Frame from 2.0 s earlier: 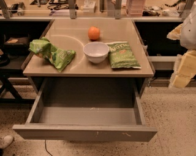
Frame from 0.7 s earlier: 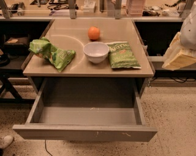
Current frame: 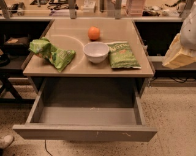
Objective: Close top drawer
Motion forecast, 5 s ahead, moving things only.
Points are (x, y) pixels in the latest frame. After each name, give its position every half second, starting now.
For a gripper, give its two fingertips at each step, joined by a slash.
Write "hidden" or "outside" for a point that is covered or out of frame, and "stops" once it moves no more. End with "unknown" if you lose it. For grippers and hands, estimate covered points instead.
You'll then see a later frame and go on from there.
robot gripper with yellow fingers: (164, 66)/(164, 60) (170, 69)/(170, 64) (172, 85)/(173, 78) (164, 102)/(164, 95) (161, 109)/(161, 102) (145, 130)/(146, 124) (134, 144)/(134, 138) (134, 145)/(135, 139) (128, 147)/(129, 142) (124, 147)/(125, 142) (123, 144)/(124, 139)

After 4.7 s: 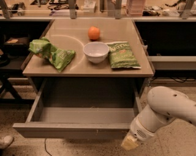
grey top drawer: (86, 112) (87, 110) (87, 108) (87, 107) (87, 107) (87, 107) (87, 106) (87, 105) (87, 103) (87, 102) (88, 101)
robot gripper with yellow fingers: (122, 146)/(123, 141) (123, 143)/(124, 138) (124, 140)/(125, 135) (125, 137)/(126, 133) (125, 137)/(126, 133) (124, 137)/(125, 133) (124, 135)/(125, 131) (122, 130)/(124, 127) (122, 124)/(123, 121) (122, 121)/(123, 118) (122, 119)/(123, 116)

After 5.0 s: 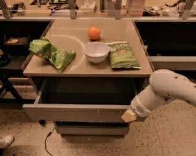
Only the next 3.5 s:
grey top drawer: (88, 101) (88, 98) (88, 96) (88, 94) (88, 92) stops
robot gripper with yellow fingers: (122, 119)/(123, 116) (122, 113)/(124, 110) (123, 107)/(124, 104) (123, 102)/(125, 99) (124, 99)/(125, 97) (134, 103)/(135, 100) (164, 119)/(165, 116) (184, 130)/(185, 127)

